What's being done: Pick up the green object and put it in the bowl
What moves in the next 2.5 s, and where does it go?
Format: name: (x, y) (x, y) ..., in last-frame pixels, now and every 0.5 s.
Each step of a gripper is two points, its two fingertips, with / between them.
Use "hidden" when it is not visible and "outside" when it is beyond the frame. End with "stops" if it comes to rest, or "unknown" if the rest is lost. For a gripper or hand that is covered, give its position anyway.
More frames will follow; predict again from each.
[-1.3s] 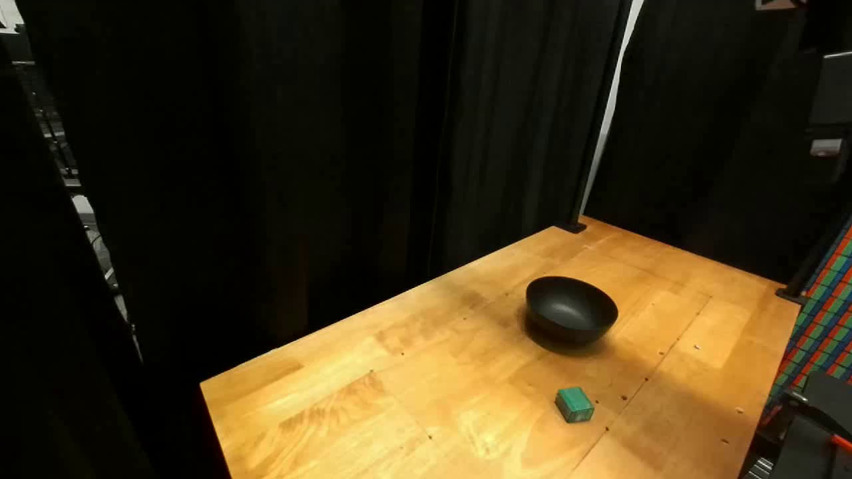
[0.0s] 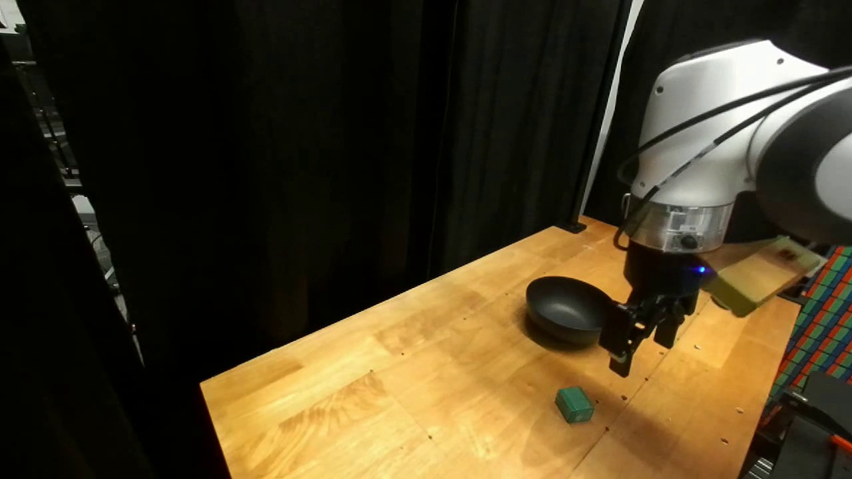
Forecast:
green block: (574, 404) (574, 404) (575, 404) (581, 398) (576, 344) (570, 290)
robot gripper: (620, 373)/(664, 345) (585, 405)/(629, 379) (559, 422)/(597, 400) (571, 408)/(591, 394) (565, 353)/(585, 341) (560, 299)/(578, 288)

